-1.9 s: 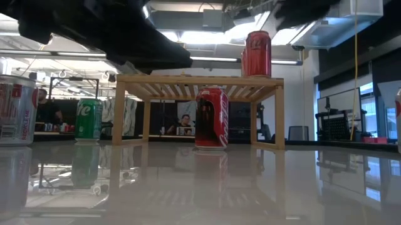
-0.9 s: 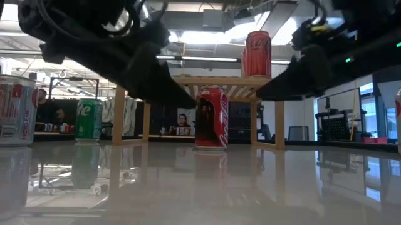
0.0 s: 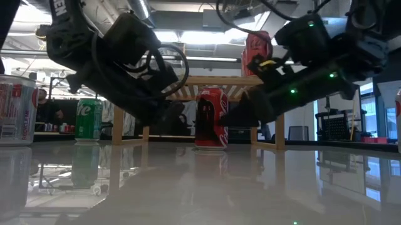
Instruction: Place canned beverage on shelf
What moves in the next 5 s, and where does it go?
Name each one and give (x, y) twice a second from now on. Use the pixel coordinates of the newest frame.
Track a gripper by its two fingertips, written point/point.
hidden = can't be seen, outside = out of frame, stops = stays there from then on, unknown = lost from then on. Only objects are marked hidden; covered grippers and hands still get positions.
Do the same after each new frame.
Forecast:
red Star Wars Coca-Cola can: (212, 119) (214, 118) (206, 115) (203, 114) (200, 114) (196, 114) (192, 113) (190, 113) (182, 112) stops
robot's left gripper: (182, 130)/(189, 134) (192, 134)/(198, 136) (177, 144)/(183, 146) (172, 126)/(175, 124) (177, 128)/(180, 130) (168, 131)/(172, 134) (161, 113)/(162, 112) (167, 118)/(170, 118) (160, 107)/(162, 106) (168, 73)/(168, 69) (180, 52)/(180, 40)
robot's right gripper: (216, 123)/(227, 120) (208, 127)/(218, 123) (215, 128)/(223, 126) (218, 129)/(227, 126) (200, 112)/(212, 110) (201, 116)/(212, 115) (206, 127)/(214, 123) (201, 115)/(209, 116) (202, 112)/(205, 117) stops

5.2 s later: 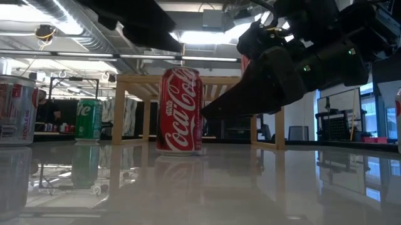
red Star Wars Coca-Cola can: (180, 111) (180, 111) (180, 111) (180, 111) (180, 111) (191, 58) (201, 19) (209, 34) (216, 49) (222, 61) (222, 61)
robot's left gripper: (182, 47)/(174, 26) (190, 26)/outside (184, 72)/(187, 51) (185, 93)/(188, 77) (189, 94)/(189, 84) (194, 42)/(191, 26) (203, 5)/outside (213, 27)/(214, 17) (220, 46)/(221, 39) (224, 54)/(225, 46) (224, 54)/(225, 47)
robot's right gripper: (203, 114)/(206, 118) (200, 109)/(204, 115) (204, 117)/(206, 121) (204, 117)/(206, 121) (210, 113)/(206, 118) (269, 7)/(246, 40) outside/(253, 13) outside/(249, 24) outside/(248, 25) outside/(249, 28) outside/(249, 29)

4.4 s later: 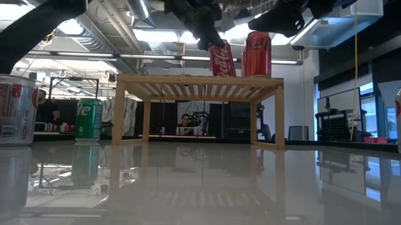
robot's left gripper: (224, 53)/(225, 46) (225, 54)/(225, 47) (224, 55)/(225, 47) (224, 55)/(225, 48) (224, 55)/(226, 47) (227, 53)/(228, 45) (225, 55)/(228, 47) (225, 54)/(228, 48) (212, 16)/(216, 9) (181, 6)/outside outside
robot's right gripper: outside/(249, 27) outside/(249, 29) outside/(249, 29) outside/(249, 29) outside/(249, 28) outside/(249, 27) outside/(249, 27) outside/(249, 27) outside/(249, 27) outside/(246, 11) outside

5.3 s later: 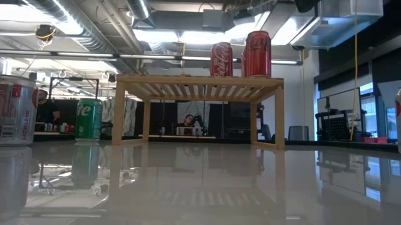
red Star Wars Coca-Cola can: hidden hidden hidden hidden hidden hidden hidden hidden (119, 69) (135, 78) (147, 89)
robot's left gripper: outside outside outside outside outside outside outside outside (121, 61)/(96, 43) (150, 60)/(130, 45) (154, 78)/(128, 70)
robot's right gripper: outside outside outside outside outside outside outside outside (285, 9)/(248, 54) (241, 45)/(227, 71) (199, 83)/(204, 94)

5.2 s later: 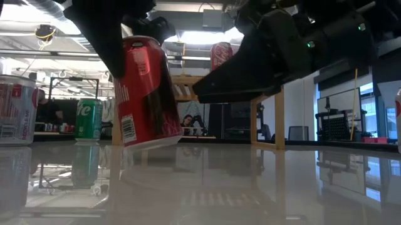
red Star Wars Coca-Cola can: (147, 93) (143, 97) (142, 103) (142, 103) (144, 104) (146, 104) (147, 105) (143, 105) (139, 105) (135, 105) (131, 106)
robot's left gripper: (155, 81)/(127, 74) (159, 80)/(127, 72) (141, 77)/(107, 65) (85, 53)/(33, 16) (112, 90)/(59, 27) (138, 93)/(123, 56) (137, 93)/(121, 57) (118, 108)/(95, 89) (104, 118)/(96, 113) (114, 99)/(70, 61) (101, 127)/(84, 124)
robot's right gripper: (194, 91)/(199, 101) (190, 87)/(195, 98) (190, 88)/(195, 99) (189, 91)/(198, 99) (183, 94)/(196, 101) (180, 86)/(196, 95) (174, 86)/(195, 95) (168, 102)/(187, 108) (163, 98)/(180, 105) (162, 93)/(186, 97) (156, 92)/(178, 99)

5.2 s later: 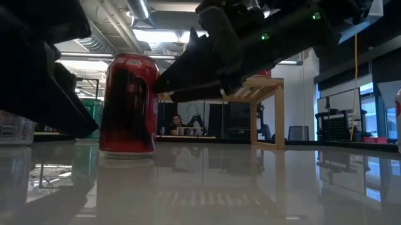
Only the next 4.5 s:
red Star Wars Coca-Cola can: (130, 106) (130, 106) (130, 106) (130, 106) (127, 106) (124, 106) (120, 106) stops
robot's left gripper: (96, 130)/(87, 133) (75, 134)/(10, 122) (120, 119)/(107, 107) (111, 128)/(100, 126) (86, 141)/(65, 154) (95, 108)/(34, 86) (115, 111)/(91, 105) (78, 123)/(24, 118) (83, 7)/outside (136, 44)/(134, 6)
robot's right gripper: (153, 90)/(172, 99) (170, 103)/(192, 102) (160, 93)/(184, 98) (156, 95)/(178, 102) (151, 92)/(169, 105) (158, 93)/(182, 99) (151, 87)/(172, 97) (147, 85)/(165, 99) (166, 53)/(178, 70) outside/(233, 18)

